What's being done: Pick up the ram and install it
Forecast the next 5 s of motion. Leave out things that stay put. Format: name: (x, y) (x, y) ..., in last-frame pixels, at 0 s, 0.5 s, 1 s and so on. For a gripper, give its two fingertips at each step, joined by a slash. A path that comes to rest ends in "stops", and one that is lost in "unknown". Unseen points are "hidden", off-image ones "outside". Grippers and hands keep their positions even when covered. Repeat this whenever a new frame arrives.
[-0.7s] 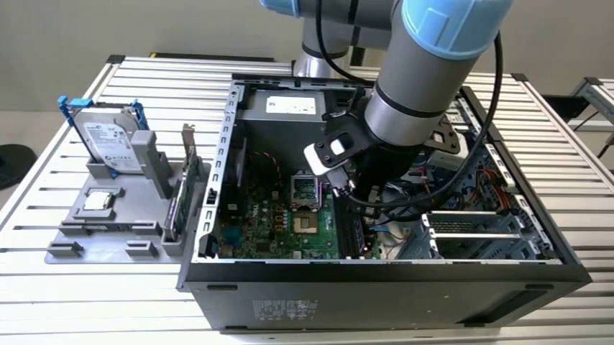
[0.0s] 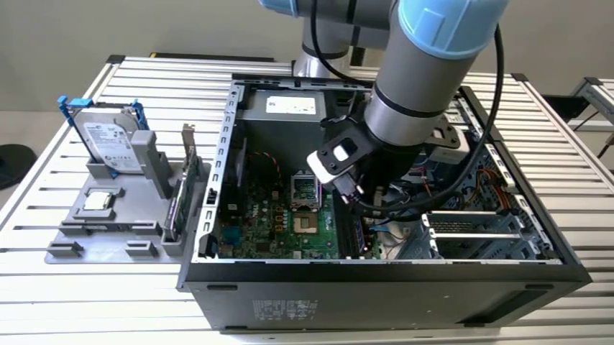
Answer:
gripper: (356, 211)/(356, 211) (356, 211)/(356, 211) (358, 211)/(358, 211) (360, 212)/(360, 212) (359, 214)/(359, 214) (359, 215)/(359, 215) (358, 217)/(358, 217) (359, 212)/(359, 212) (362, 204)/(362, 204) (366, 195)/(366, 195) (369, 186)/(369, 186)

